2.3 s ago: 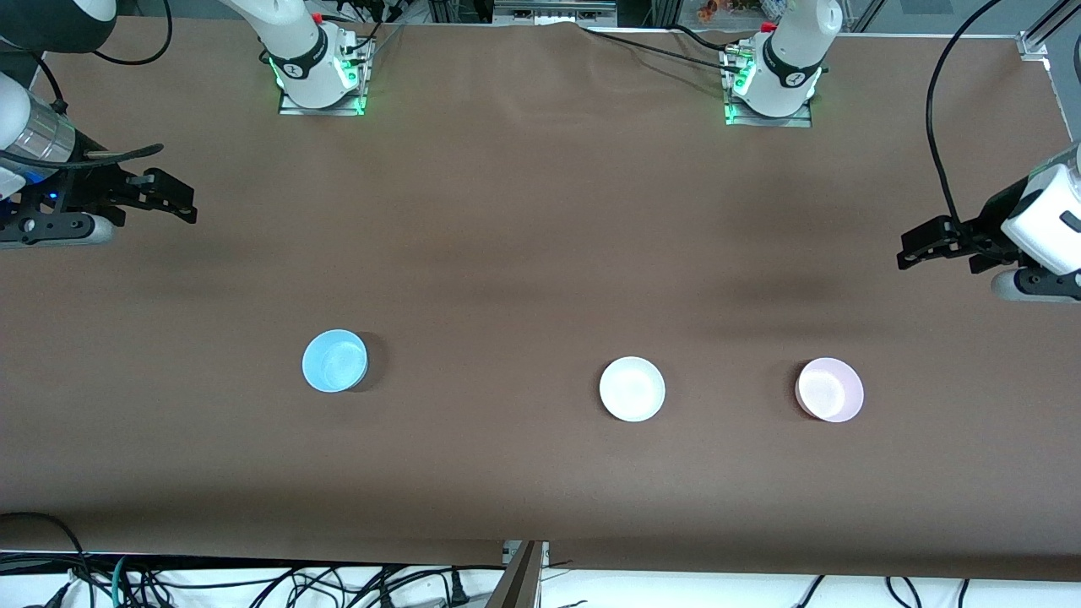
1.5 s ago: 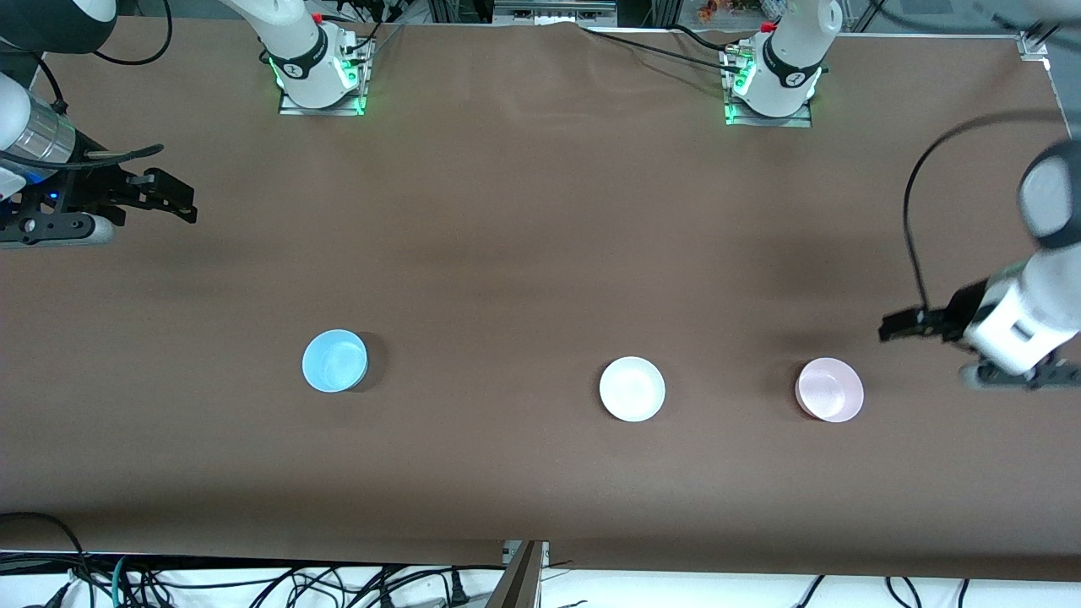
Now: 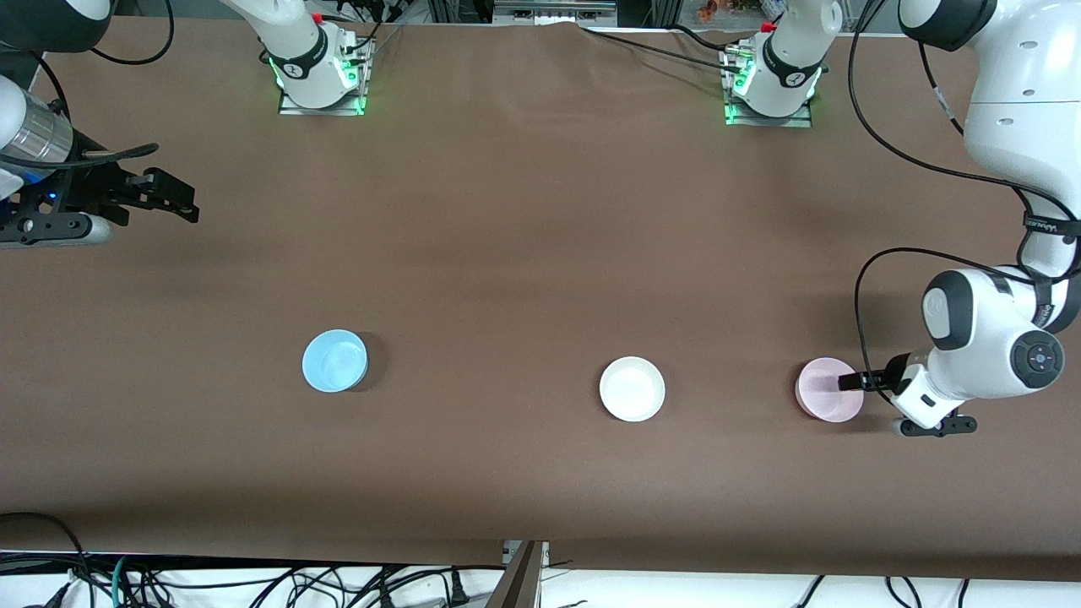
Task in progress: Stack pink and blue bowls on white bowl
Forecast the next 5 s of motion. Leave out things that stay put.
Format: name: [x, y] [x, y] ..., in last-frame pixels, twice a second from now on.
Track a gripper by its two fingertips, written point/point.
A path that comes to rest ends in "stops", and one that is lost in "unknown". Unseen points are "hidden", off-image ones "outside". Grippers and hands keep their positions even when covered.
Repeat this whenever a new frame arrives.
pink bowl: [829, 390] [829, 390] [829, 390] [829, 390] [821, 384] [763, 373] [710, 375] [675, 382] [639, 389] [633, 395] [633, 397]
robot's left gripper: [841, 385]/[884, 382] [837, 383]/[876, 381] [838, 383]/[879, 381] [844, 382]/[867, 382] [850, 382]/[851, 382] [794, 367]/[796, 367] [687, 339]/[688, 338] [663, 355]/[664, 354] [653, 372]/[655, 371] [652, 375]/[653, 374] [655, 391]/[673, 374]
robot's right gripper: [129, 220]/[193, 218] [129, 220]/[193, 218] [129, 220]/[193, 218] [129, 220]/[193, 217] [129, 225]/[194, 222] [147, 230]/[209, 226] [167, 251]/[226, 248] [184, 282]/[241, 280] [206, 328]/[262, 325] [252, 379]/[302, 376] [272, 373]/[316, 372]

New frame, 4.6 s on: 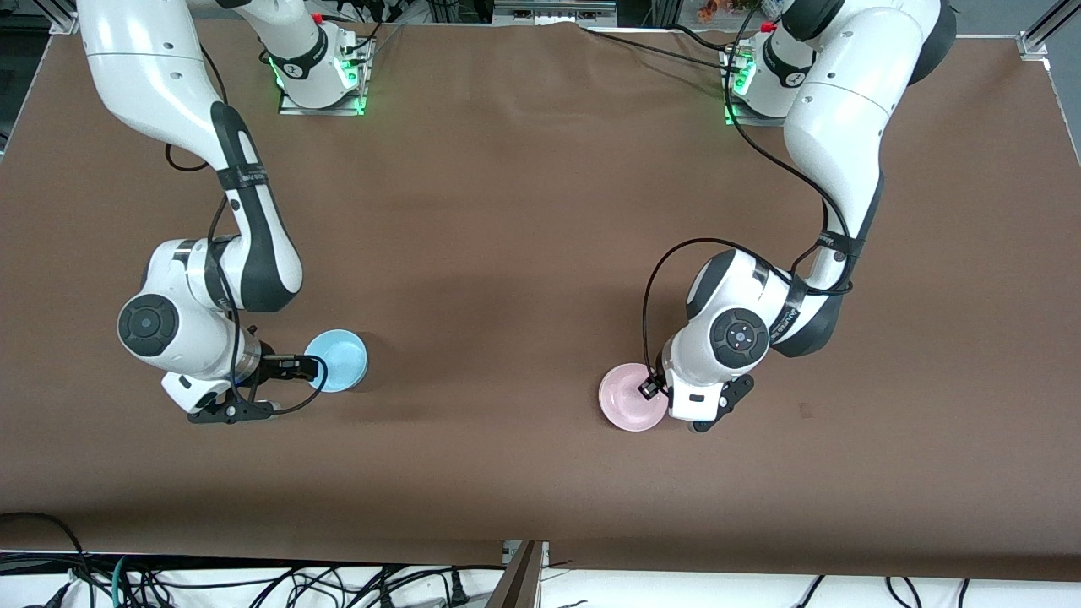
blue bowl: [334, 361] [334, 361] [334, 361] [334, 361] [334, 363] [342, 365] [368, 365] [445, 363] [531, 388] [588, 395] [620, 388]
robot's left gripper: [653, 377]/[655, 376] [657, 395]/[679, 374] [680, 403]/[704, 382] [673, 401]/[698, 381] [663, 396]/[688, 377] [666, 398]/[692, 379] [747, 399]/[781, 387] [857, 360]/[912, 359] [928, 323]/[993, 333] [901, 307]/[961, 317] [890, 285]/[949, 295]
robot's right gripper: [260, 379]/[308, 376] [279, 371]/[315, 369] [288, 369]/[315, 368] [297, 368]/[314, 367] [305, 367]/[308, 367] [307, 368]/[309, 368] [333, 363]/[334, 363] [410, 354]/[412, 354] [506, 373]/[507, 373] [571, 383]/[572, 383] [600, 375]/[601, 375]

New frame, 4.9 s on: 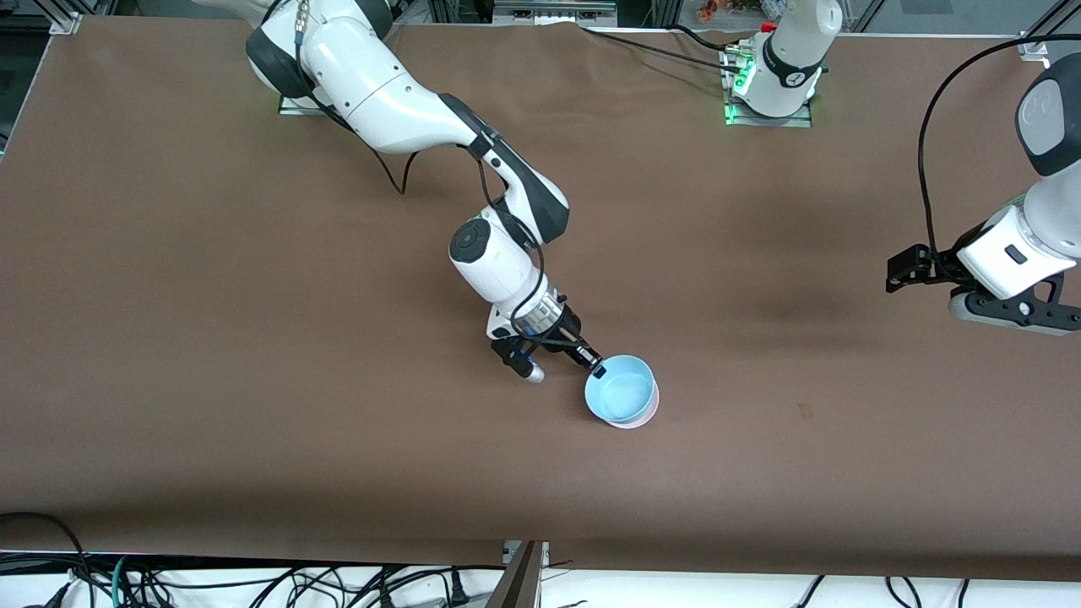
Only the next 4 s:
robot's left gripper: [890, 287]/[950, 297] [888, 289]/[948, 299] [887, 286]/[949, 296] [887, 285]/[949, 295] [887, 285]/[949, 295] [887, 284]/[949, 295] [887, 285]/[950, 296] [899, 290]/[964, 300] [911, 300]/[977, 310]
robot's right gripper: [599, 374]/[600, 375] [600, 375]/[601, 375] [600, 374]/[601, 374] [599, 374]/[600, 374] [596, 372]/[601, 376] [594, 369]/[610, 380] [513, 357]/[554, 379] [342, 288]/[396, 294] [191, 205]/[254, 200]

